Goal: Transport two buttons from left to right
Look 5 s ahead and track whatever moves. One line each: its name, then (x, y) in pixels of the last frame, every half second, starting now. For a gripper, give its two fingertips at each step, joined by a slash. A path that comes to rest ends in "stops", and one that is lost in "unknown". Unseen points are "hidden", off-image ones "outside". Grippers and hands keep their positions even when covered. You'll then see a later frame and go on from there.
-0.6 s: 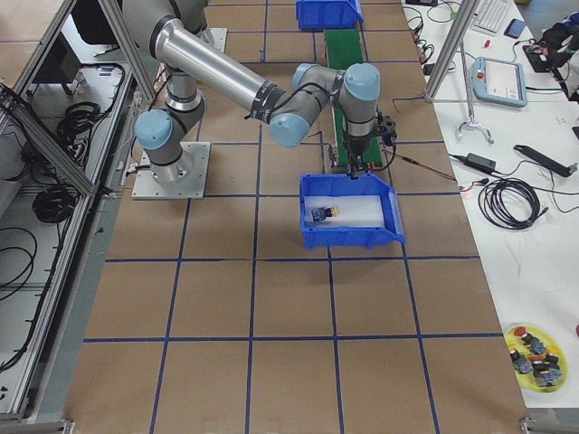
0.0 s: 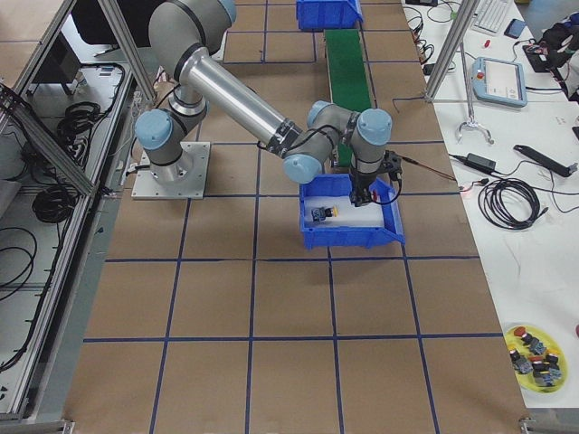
red push button: (363, 197) (362, 202) (360, 207) (359, 212) stops
robot's right gripper: (355, 197)/(358, 207) (354, 205)/(357, 216) (352, 208)/(355, 219) (352, 208)/(356, 220) (357, 201)/(363, 222) (365, 184)/(374, 207) (361, 146)/(371, 167) (343, 101)/(343, 122) (318, 58)/(318, 78) (312, 57)/(312, 75) (312, 53)/(311, 71)

